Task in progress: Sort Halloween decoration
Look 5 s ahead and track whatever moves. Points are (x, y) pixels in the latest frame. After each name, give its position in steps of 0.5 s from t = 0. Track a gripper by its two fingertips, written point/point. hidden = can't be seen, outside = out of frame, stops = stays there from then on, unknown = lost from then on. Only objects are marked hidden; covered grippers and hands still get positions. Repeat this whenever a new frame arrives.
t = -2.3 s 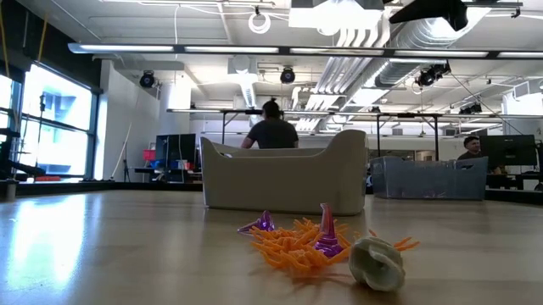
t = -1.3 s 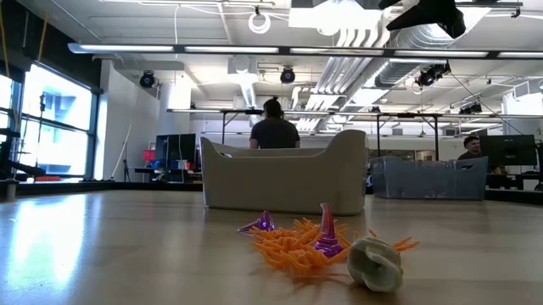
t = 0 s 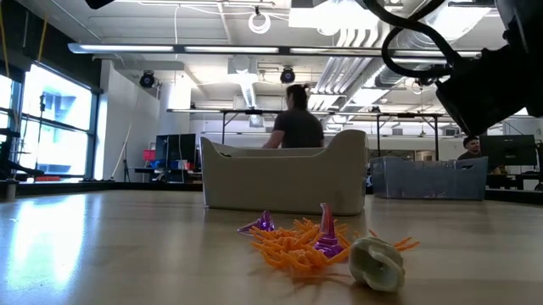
small reddish toy: hidden hidden hidden hidden hidden (350, 29) (316, 22) hidden hidden hidden hidden
robot's left gripper: outside outside outside outside outside outside (142, 9)/(137, 6) outside outside outside outside
robot's right gripper: outside outside outside outside outside (432, 101)/(432, 101) (319, 25)/(319, 25) outside outside outside outside

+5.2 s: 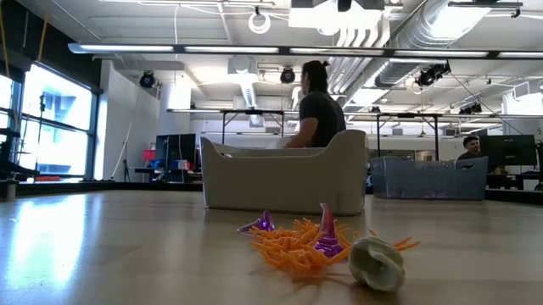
robot's right gripper: outside outside outside outside outside (321, 10)/(324, 31) (325, 26)/(329, 43) (324, 28)/(329, 45) (324, 27)/(329, 45) (404, 30)/(413, 57) outside

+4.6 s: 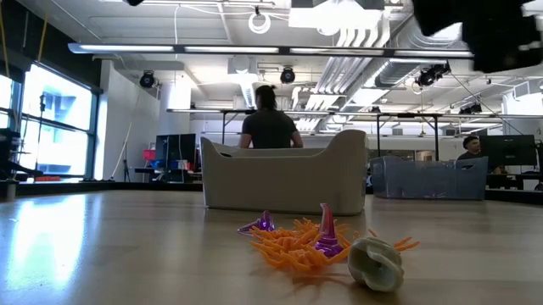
robot's right gripper: (450, 42)/(460, 68) outside outside outside outside outside outside outside outside outside (494, 100)/(494, 100)

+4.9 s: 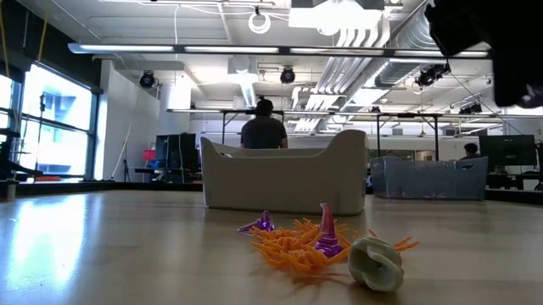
small purple decoration: (531, 97) (434, 40) hidden hidden hidden hidden hidden hidden hidden hidden hidden
robot's left gripper: outside outside outside outside outside outside (199, 39)/(198, 37) (203, 48)/(204, 49) (212, 54)/(213, 55) (216, 62)/(219, 64) (214, 63)/(217, 63)
robot's right gripper: (518, 118)/(518, 118) (420, 52)/(420, 52) (380, 43)/(380, 43) (387, 64)/(387, 64) (374, 85)/(374, 85) (338, 117)/(342, 121) (319, 154)/(326, 162) (314, 170)/(318, 176) (315, 192)/(318, 199) (302, 183)/(303, 192) (295, 179)/(295, 187)

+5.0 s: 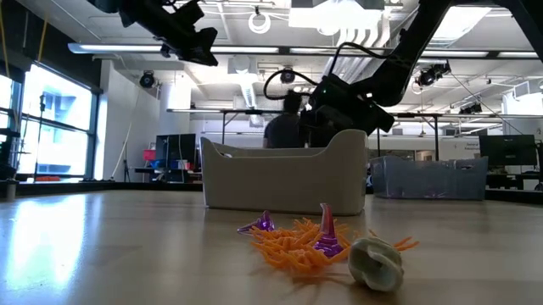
robot's left gripper: (214, 63)/(217, 63) (214, 64)/(218, 62) (214, 73)/(218, 72) (209, 81)/(212, 81) (203, 84)/(206, 84) (200, 85)/(204, 85) (203, 85)/(206, 84) stops
robot's right gripper: (295, 179)/(295, 187) (294, 182)/(295, 190) (287, 178)/(290, 187) (275, 173)/(280, 185) (270, 176)/(276, 186) (281, 187)/(287, 195) (270, 176)/(274, 181) (291, 195)/(298, 200) (291, 185)/(297, 190) (306, 187)/(312, 193) (311, 195)/(316, 201)

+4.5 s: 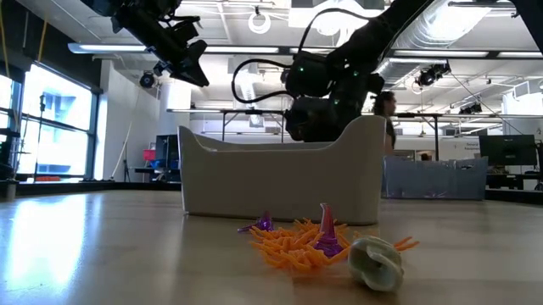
robot's right gripper: (306, 187)/(312, 193) (311, 195)/(316, 201) (313, 210)/(315, 211) (311, 208)/(312, 209) (303, 194)/(303, 194) (322, 151)/(322, 151) (353, 111)/(353, 111) (368, 94)/(368, 94) (417, 134)/(417, 134) (423, 168)/(423, 168) (416, 174)/(416, 174)

